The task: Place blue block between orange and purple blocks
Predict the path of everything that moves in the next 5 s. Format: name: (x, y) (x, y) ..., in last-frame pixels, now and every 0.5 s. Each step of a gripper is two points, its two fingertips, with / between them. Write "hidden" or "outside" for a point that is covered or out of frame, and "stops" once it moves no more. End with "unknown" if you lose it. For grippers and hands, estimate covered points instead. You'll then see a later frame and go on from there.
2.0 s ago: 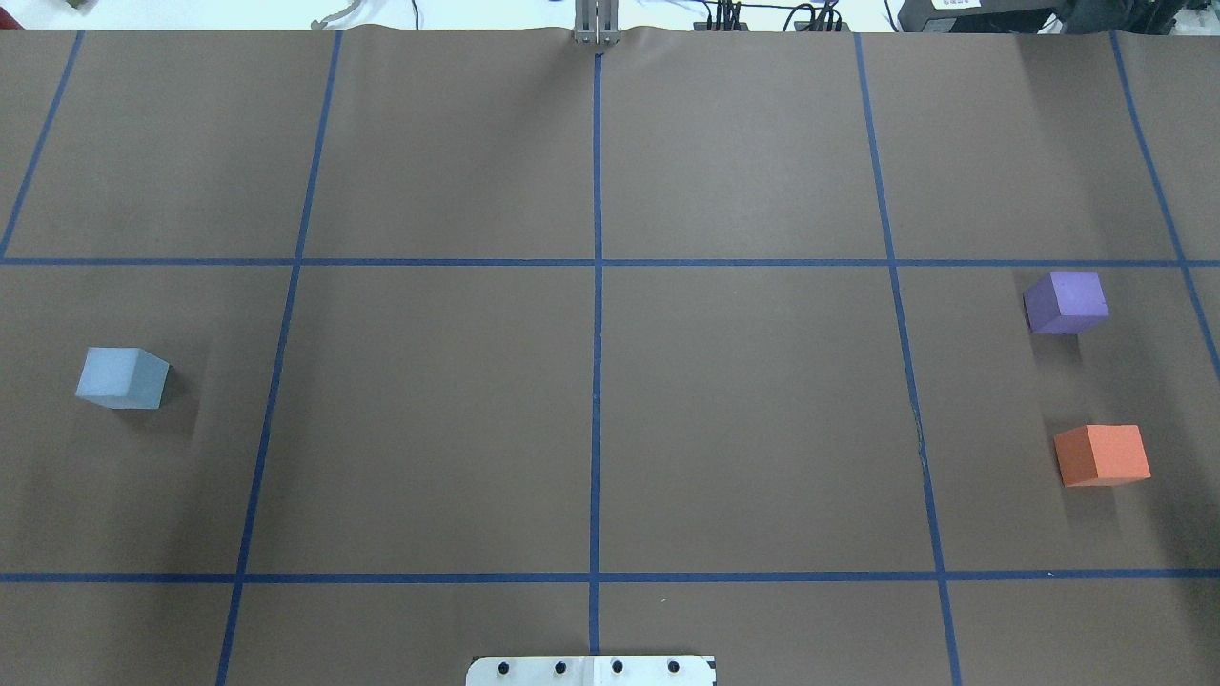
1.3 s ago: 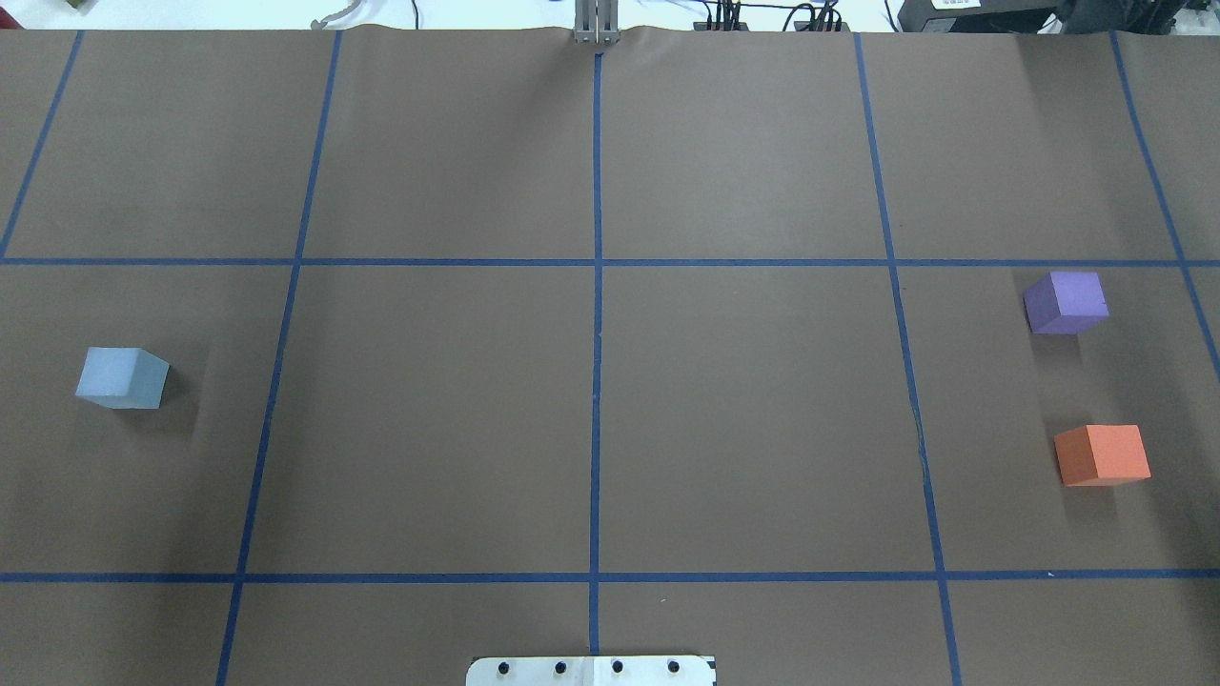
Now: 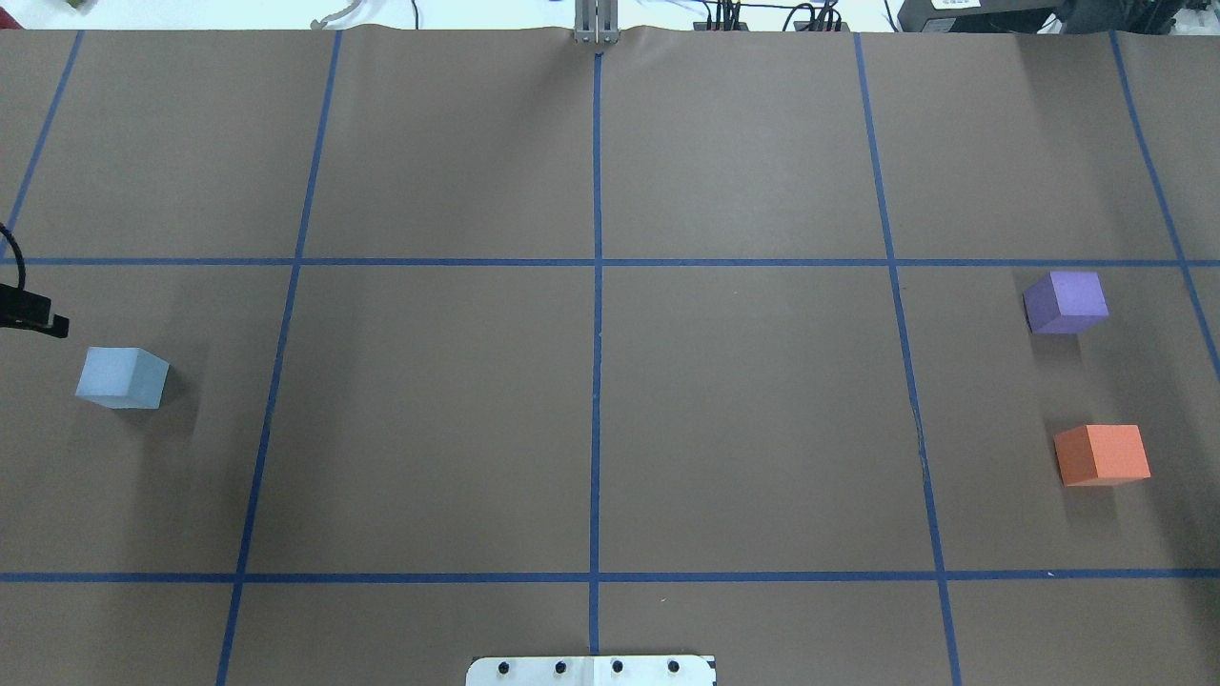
light blue block: (122, 377) (123, 377) (127, 379) (132, 380) (190, 380) (400, 376) (589, 375) (711, 382) (773, 385) stops
robot's left gripper: outside/(61, 332) (62, 369)/(135, 368) (72, 385)/(145, 387) (93, 377)/(162, 378) (141, 376)/(186, 375) (346, 354)/(392, 343) (580, 376)/(628, 364) (718, 384)/(764, 374) (755, 385)/(800, 378) (751, 383)/(815, 375) (758, 365)/(835, 353)
robot's right gripper: outside outside outside outside outside outside outside outside outside (1216, 359)/outside (1134, 323)/(1187, 329)

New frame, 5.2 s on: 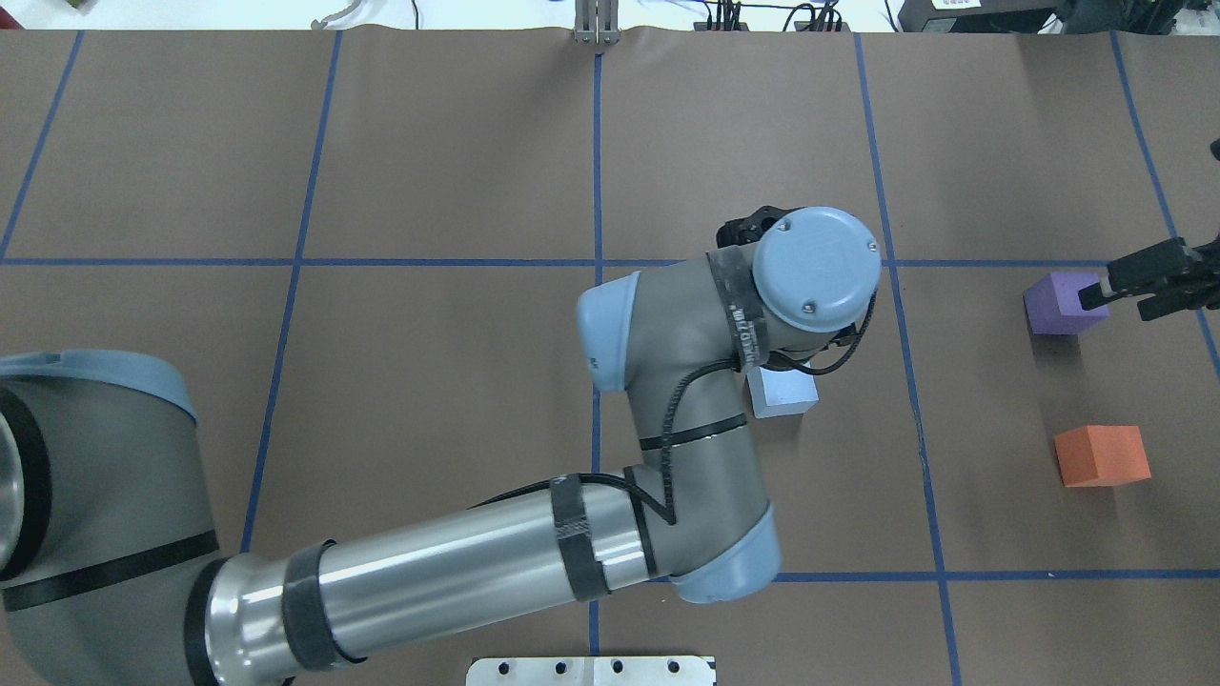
light blue block: (782, 385) (782, 385) (782, 385) (782, 385) (781, 385) (779, 385) (778, 385) (781, 380) (903, 359) (1054, 333) (1099, 338)
robot's left gripper: (728, 359)/(807, 346) (561, 346)/(637, 335) (451, 348)/(526, 341) (440, 351)/(514, 345) (438, 352)/(512, 347) (439, 356)/(513, 350) (441, 356)/(515, 350) (441, 356)/(515, 351) (441, 356)/(516, 350) (446, 354)/(521, 347) (451, 356)/(526, 347)
robot's right gripper: (1084, 303)/(1141, 313) (914, 294)/(979, 310) (779, 336)/(847, 352) (757, 357)/(828, 371) (746, 386)/(817, 389) (751, 396)/(821, 390) (754, 402)/(823, 395) (764, 397)/(810, 393) (829, 365)/(876, 365) (1036, 339)/(1086, 341) (1089, 355)/(1140, 359)

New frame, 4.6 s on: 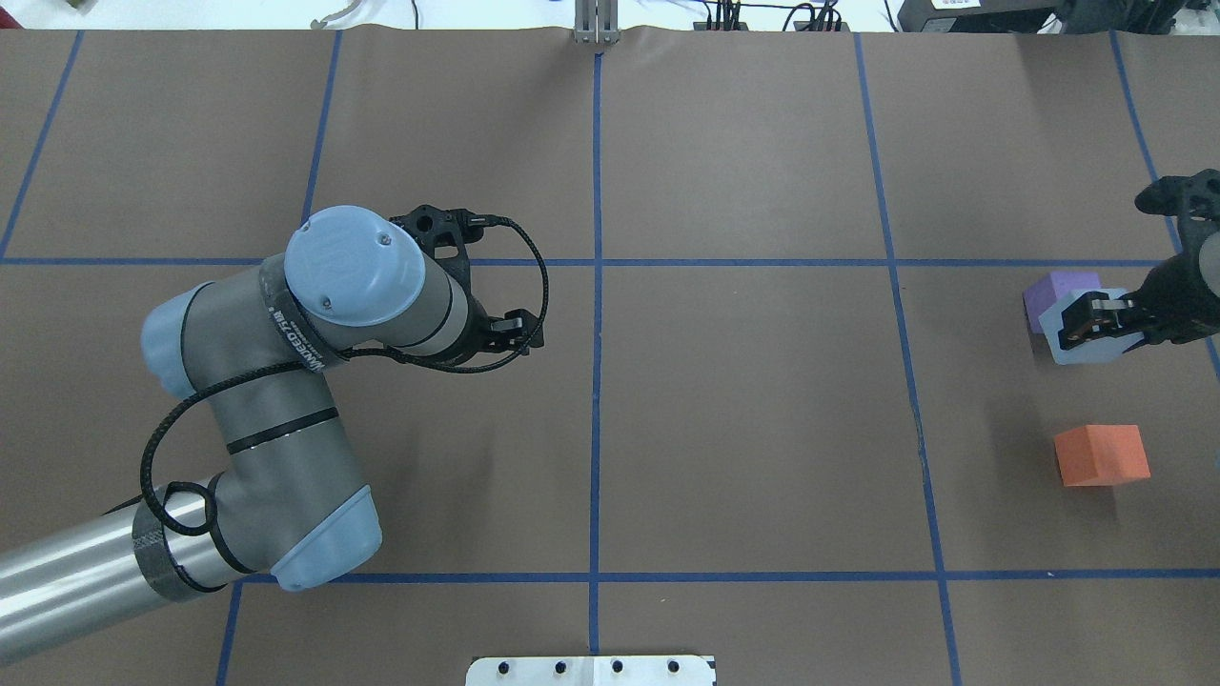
light blue block: (1085, 328) (1103, 341) (1079, 356) (1081, 369) stops
robot's left gripper: (448, 355)/(523, 347) (452, 356)/(526, 347) (454, 356)/(529, 347) (455, 356)/(530, 346) (454, 357)/(529, 346) (454, 358)/(529, 347) (455, 358)/(530, 347) (456, 358)/(531, 347) (457, 357)/(532, 346) (424, 343)/(502, 335) (244, 319)/(329, 329)
robot's right gripper: (1063, 343)/(1113, 345) (1087, 356)/(1137, 360) (1059, 370)/(1106, 375) (1062, 391)/(1108, 396) (1060, 391)/(1105, 396) (1057, 384)/(1103, 389) (1059, 382)/(1106, 386) (1051, 380)/(1121, 387) (1064, 380)/(1137, 387) (1121, 338)/(1195, 349) (1201, 303)/outside

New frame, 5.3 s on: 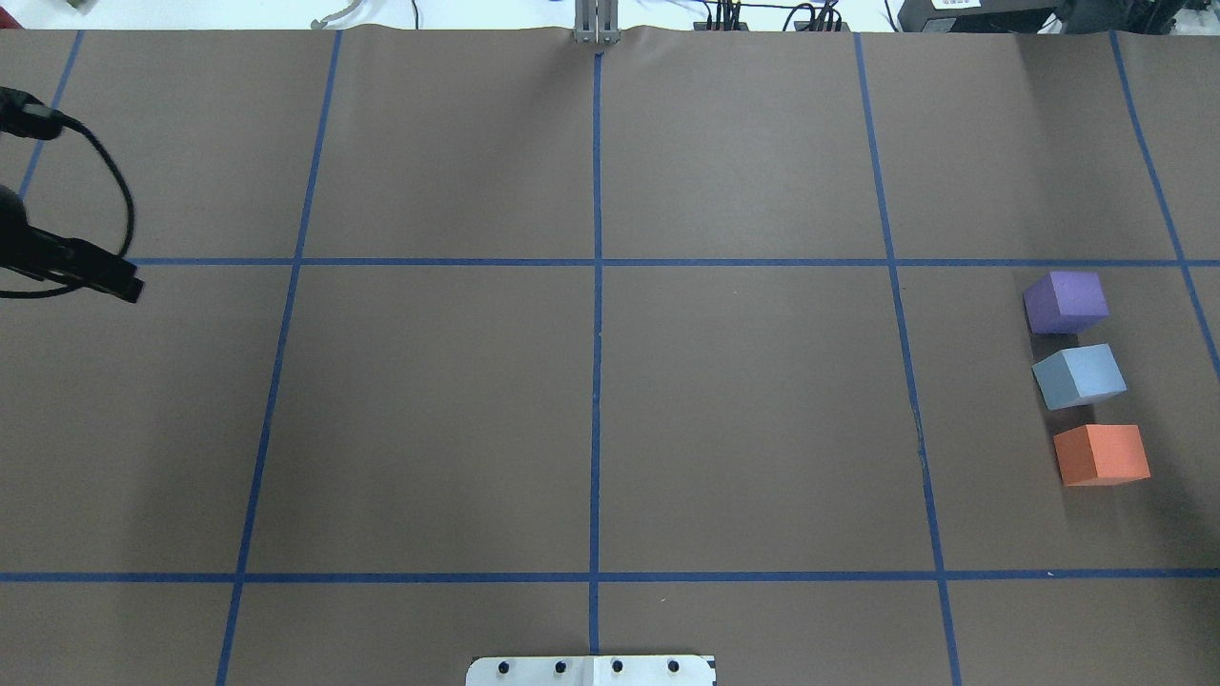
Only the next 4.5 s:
robot's left gripper: (48, 271)/(134, 293) outside outside outside outside outside outside outside stops

